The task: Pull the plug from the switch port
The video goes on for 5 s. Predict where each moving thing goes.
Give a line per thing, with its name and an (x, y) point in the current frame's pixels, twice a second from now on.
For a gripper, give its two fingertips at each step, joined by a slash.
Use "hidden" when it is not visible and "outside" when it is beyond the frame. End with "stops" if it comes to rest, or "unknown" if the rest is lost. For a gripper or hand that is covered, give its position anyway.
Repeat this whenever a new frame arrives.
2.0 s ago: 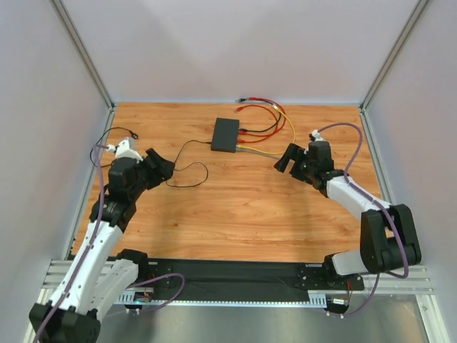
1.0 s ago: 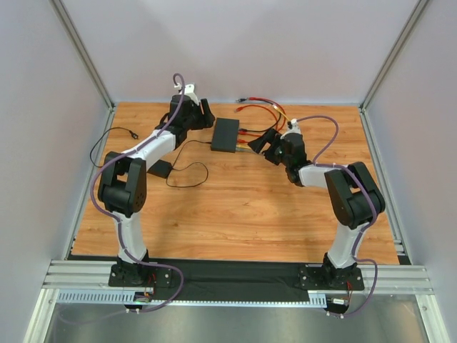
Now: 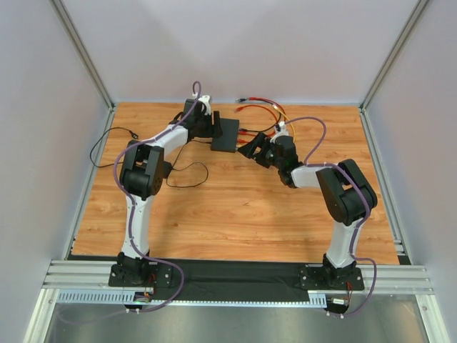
black network switch: (225, 135) (225, 135) (226, 136) (235, 142) (238, 143) stops
gray ethernet cable: (294, 166) (294, 166) (294, 166) (307, 169) (310, 170) stops
yellow ethernet cable: (276, 136) (276, 136) (276, 136) (284, 136) stops
robot's left gripper: (209, 133)/(223, 133) (212, 137)/(224, 136) (214, 141)/(225, 140) (224, 149)/(234, 148) (218, 151)/(231, 151) (235, 143)/(245, 144) (236, 144)/(245, 145) (236, 149)/(243, 150) stops
robot's right gripper: (239, 149)/(251, 156) (242, 148)/(252, 156) (245, 150)/(254, 158) (247, 154)/(255, 163) (253, 158)/(258, 167) (256, 158)/(258, 165) (257, 158)/(259, 164) (255, 154)/(257, 160) (255, 154)/(256, 159) stops

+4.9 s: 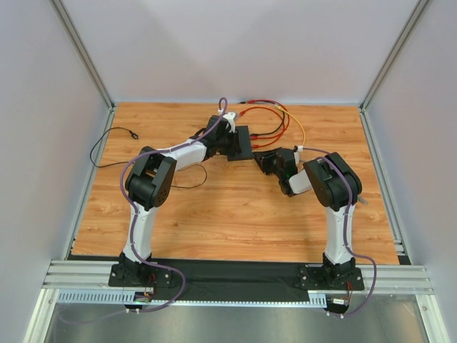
gray ethernet cable: (312, 170) (312, 169) (312, 168) (313, 167) (317, 166) (332, 163) (350, 162) (344, 170) (339, 177) (335, 183) (332, 189)
robot's right gripper: (255, 153)/(255, 157) (255, 154)/(255, 156) (254, 153)/(254, 155) (255, 154)/(255, 155) (259, 155)/(260, 156) (280, 158)/(280, 159) (304, 149)/(304, 150) (306, 159)/(306, 160) (279, 185)/(280, 186) (282, 218)/(282, 219) (268, 212)/(283, 220)

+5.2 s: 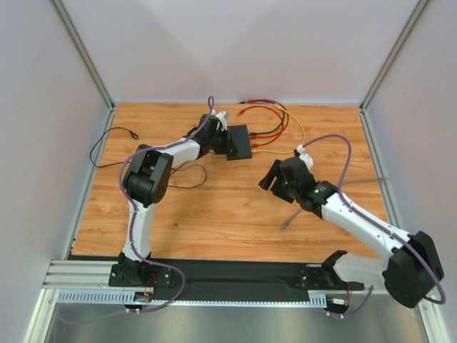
robot's right gripper: (260, 184)/(275, 192) (255, 141)/(264, 150) (254, 143)/(259, 149) (252, 149)/(255, 156) (253, 151)/(255, 156) (252, 149)/(254, 155) (254, 149)/(255, 154) (254, 149)/(255, 153) stops

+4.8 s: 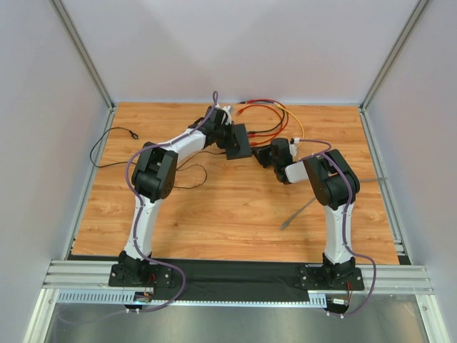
robot's left gripper: (239, 147)/(239, 147) (237, 146)/(237, 146) (239, 146)/(239, 146) (239, 146)/(239, 146) (240, 146)/(240, 146) (238, 144)/(238, 144) (238, 144)/(238, 144) (238, 144)/(238, 144) (239, 144)/(244, 145) (237, 141)/(248, 143) (240, 140)/(253, 144)

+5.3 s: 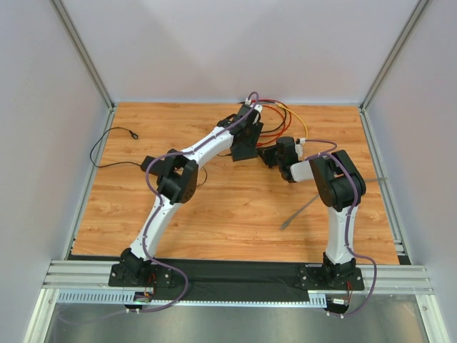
yellow ethernet cable: (290, 136) (290, 136) (290, 136) (290, 138) (293, 140) (299, 144) (318, 152) (336, 167) (336, 181) (330, 185) (328, 186)
robot's left gripper: (241, 139)/(254, 143) (243, 138)/(257, 143) (244, 139)/(256, 144) (244, 140)/(256, 145) (244, 141)/(255, 145) (244, 141)/(254, 145) (244, 141)/(255, 145) (243, 142)/(254, 146) (240, 148)/(252, 152) stops
robot's right gripper: (259, 150)/(259, 152) (259, 150)/(259, 152) (259, 151)/(259, 152) (260, 153)/(261, 155) (265, 157)/(265, 158) (269, 158)/(269, 160) (286, 171)/(287, 172) (315, 168)/(315, 169) (301, 208)/(302, 208) (293, 213)/(293, 214) (286, 216)/(294, 223)

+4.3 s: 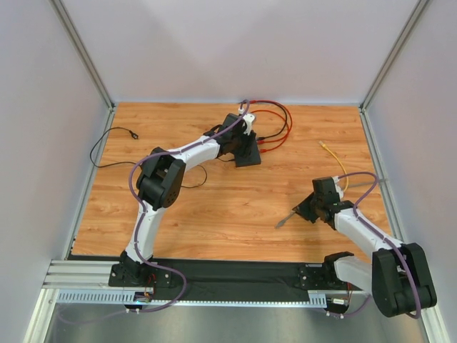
robot's right gripper: (294, 210)/(295, 211) (288, 214)/(295, 221) (280, 191)/(288, 199) (267, 142)/(272, 151) (264, 146)/(269, 154) (263, 150)/(265, 156) (261, 150)/(263, 155) (261, 149)/(262, 154) stops

